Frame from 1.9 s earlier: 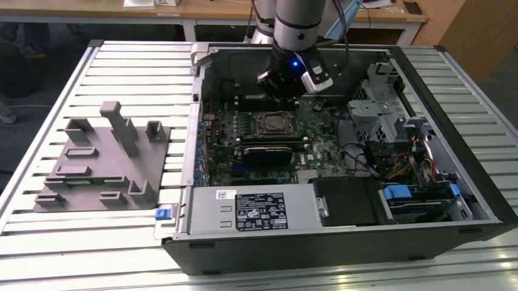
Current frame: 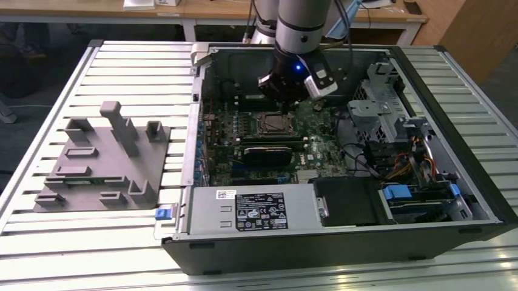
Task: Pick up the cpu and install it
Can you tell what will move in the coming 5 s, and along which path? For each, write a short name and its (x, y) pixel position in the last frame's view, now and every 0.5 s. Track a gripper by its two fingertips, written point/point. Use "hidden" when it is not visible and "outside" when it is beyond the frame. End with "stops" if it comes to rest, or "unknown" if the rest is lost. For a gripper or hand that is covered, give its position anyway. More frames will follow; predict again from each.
gripper: (283, 115)/(283, 115) (284, 114)/(283, 114) (284, 117)/(284, 118) (284, 119)/(284, 119) (284, 121)/(284, 121) (285, 124)/(285, 124) (285, 127)/(285, 127) (280, 128)/(280, 128) (279, 129)/(279, 129) (275, 130)/(274, 130) (271, 131)/(271, 131)

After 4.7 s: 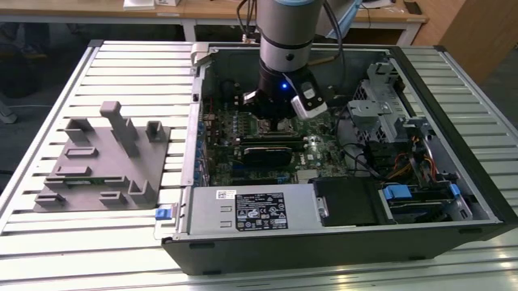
gripper: (273, 130)/(273, 130) (271, 132)/(271, 132) (270, 134)/(270, 134) (269, 135)/(269, 135) (268, 135)/(268, 135) (267, 134)/(266, 134) (265, 136)/(265, 136) (263, 135)/(262, 135) stops

